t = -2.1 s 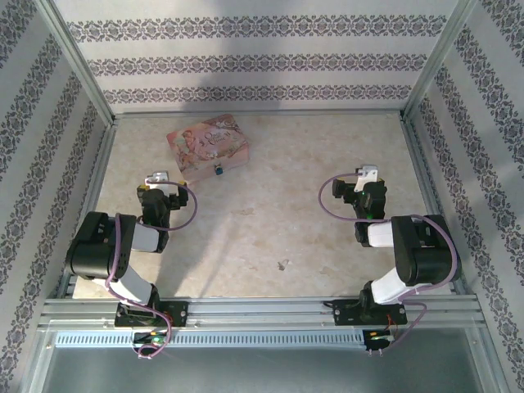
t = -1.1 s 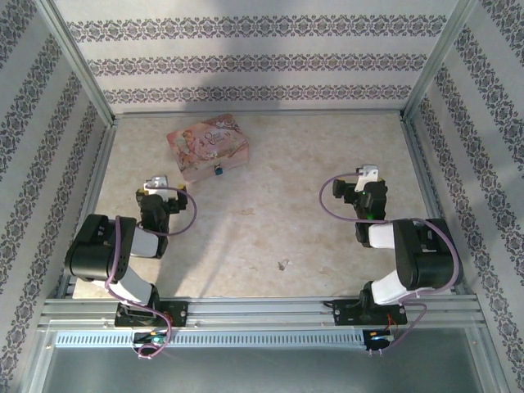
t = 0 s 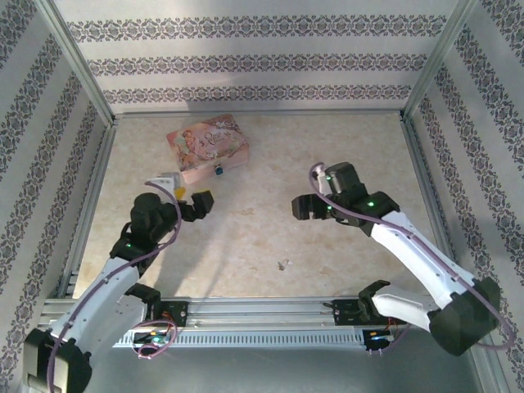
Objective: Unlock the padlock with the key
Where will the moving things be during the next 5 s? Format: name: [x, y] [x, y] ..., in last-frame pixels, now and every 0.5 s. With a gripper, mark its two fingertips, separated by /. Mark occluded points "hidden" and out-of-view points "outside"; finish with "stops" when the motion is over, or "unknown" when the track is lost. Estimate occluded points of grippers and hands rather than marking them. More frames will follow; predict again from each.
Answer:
robot's left gripper: [185, 189]/[209, 190] [217, 201]/[241, 201] [205, 201]/[229, 198] [201, 202]/[226, 197] [200, 202]/[225, 197] [200, 202]/[225, 198] [197, 202]/[222, 197] [199, 200]/[220, 190] [225, 198]/[235, 180] [235, 184]/[230, 163] [235, 178]/[228, 161]
robot's right gripper: [296, 206]/[320, 203] [283, 256]/[300, 251] [281, 268]/[292, 264] [279, 270]/[288, 266] [278, 271]/[286, 267] [279, 270]/[283, 268] [279, 264]/[279, 264] [278, 231]/[279, 231] [270, 197]/[270, 196] [256, 183]/[256, 183] [235, 176]/[235, 176]

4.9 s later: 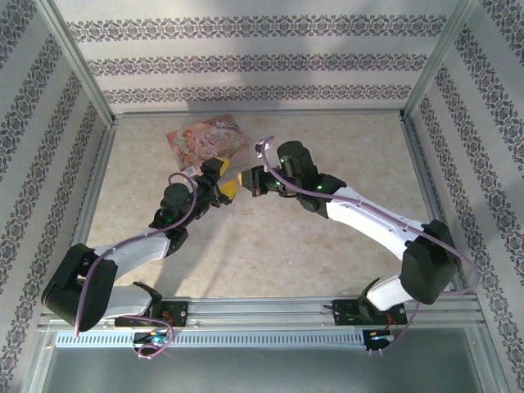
robot's left gripper: [234, 180]/[228, 161] [235, 176]/[230, 163] [233, 173]/[230, 166] [231, 171]/[230, 169] [230, 172]/[230, 172] [227, 165]/[227, 165] [243, 153]/[243, 153] [248, 154]/[248, 154] [249, 154]/[249, 154] [250, 154]/[250, 154] [226, 152]/[234, 152]
robot's right gripper: [239, 177]/[239, 177] [228, 177]/[228, 177] [232, 180]/[232, 180] [234, 181]/[234, 181] [236, 183]/[236, 183] [243, 178]/[250, 176] [243, 173]/[250, 170] [245, 174]/[250, 173] [245, 173]/[248, 173] [246, 173]/[246, 173] [256, 179]/[256, 179]

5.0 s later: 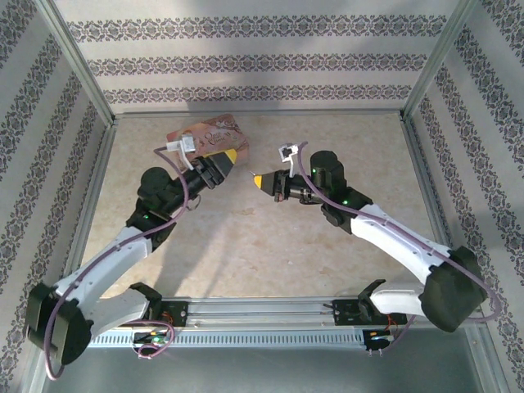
small silver key: [254, 174] hidden [258, 182] [252, 181] [245, 177] [241, 172] [241, 170] [237, 163] [240, 168] [246, 174] [253, 179]
robot's left gripper: [227, 152]/[235, 152] [196, 150]/[211, 145] [215, 168]/[224, 160] [235, 173]/[240, 161] [240, 169]/[241, 159] [242, 165]/[242, 159] [241, 161]/[241, 161] [235, 153]/[235, 152] [240, 152]/[240, 152] [254, 161]/[254, 162] [257, 164]/[257, 164]
robot's right gripper: [256, 179]/[256, 179] [266, 187]/[267, 187] [270, 181]/[270, 181] [257, 180]/[258, 180] [251, 175]/[251, 175] [246, 171]/[246, 171] [245, 170]/[245, 168] [255, 181]/[264, 161] [287, 165]/[302, 149] [276, 180]/[281, 170] [260, 186]/[262, 179]

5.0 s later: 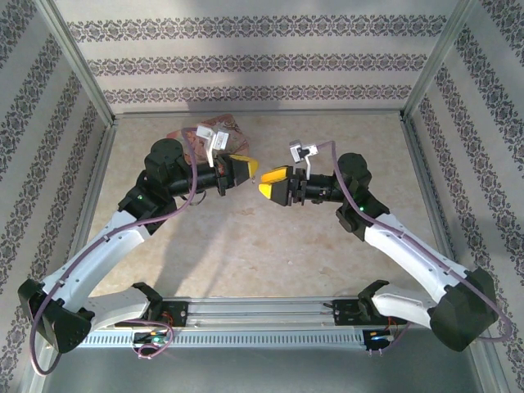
small silver key: [253, 179] [252, 179] [251, 179] [251, 176] [268, 188] [277, 195] [281, 197] [286, 200] [294, 199] [305, 195] [317, 192]
pink illustrated box: [208, 147] [208, 147] [208, 147] [208, 147] [208, 147] [208, 147] [208, 147] [208, 147] [220, 155] [239, 167] [258, 176]
robot's left gripper: [257, 164]/[257, 164] [258, 165]/[258, 165] [258, 164]/[258, 164] [234, 150]/[248, 157] [206, 133]/[235, 133] [221, 134]/[248, 137] [229, 131]/[255, 135] [230, 141]/[255, 145] [234, 155]/[259, 161] [245, 180]/[271, 188] [269, 192]/[294, 201]
robot's right gripper: [260, 186]/[262, 179] [252, 181]/[253, 177] [252, 179]/[252, 179] [255, 180]/[256, 180] [271, 191]/[271, 191] [285, 200]/[285, 200] [287, 204]/[287, 204] [288, 204]/[288, 204] [298, 201]/[298, 201] [308, 197]/[308, 197] [321, 196]/[322, 196]

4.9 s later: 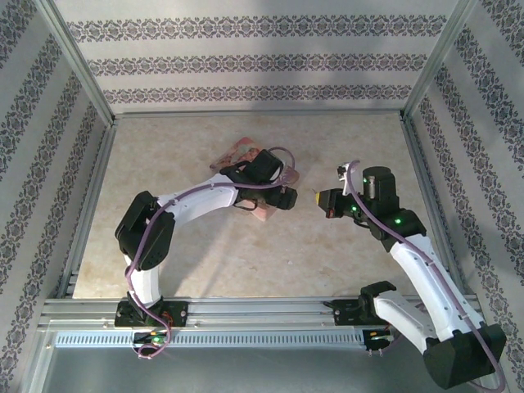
small silver key: [314, 192] [322, 192] [314, 193] [294, 194] [280, 190] [278, 189] [278, 189] [278, 189] [278, 189] [278, 189] [286, 196]
pink illustrated box: [255, 177] [269, 175] [270, 175] [270, 175] [270, 175] [270, 175] [270, 175] [270, 175] [270, 175] [271, 175] [276, 177]
robot's left gripper: [264, 191]/[290, 200] [284, 185]/[309, 194] [268, 181]/[294, 192] [228, 198]/[246, 198] [237, 206]/[251, 206] [243, 205]/[255, 206] [247, 204]/[259, 207] [250, 201]/[260, 205] [256, 202]/[265, 206] [257, 202]/[262, 204] [262, 204]/[266, 205]
robot's right gripper: [317, 196]/[317, 196] [327, 196]/[327, 196] [322, 197]/[323, 197] [293, 200]/[294, 200] [280, 190]/[281, 190] [281, 191]/[282, 191] [281, 192]/[282, 192] [281, 192]/[282, 192] [281, 192]/[281, 192] [281, 192]/[281, 192] [288, 195]/[288, 195]

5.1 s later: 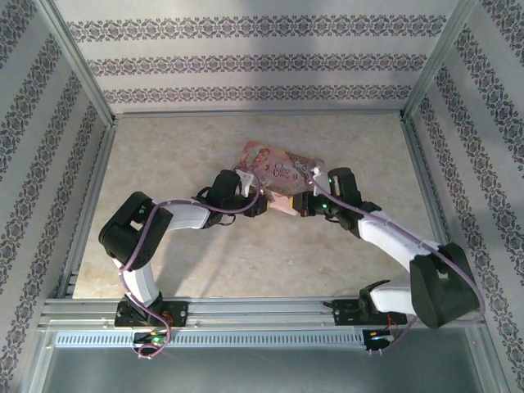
robot's right gripper: [290, 201]/[290, 201] [290, 227]/[291, 227] [286, 228]/[286, 228] [281, 221]/[281, 220] [280, 220]/[281, 220] [280, 218]/[280, 218] stops

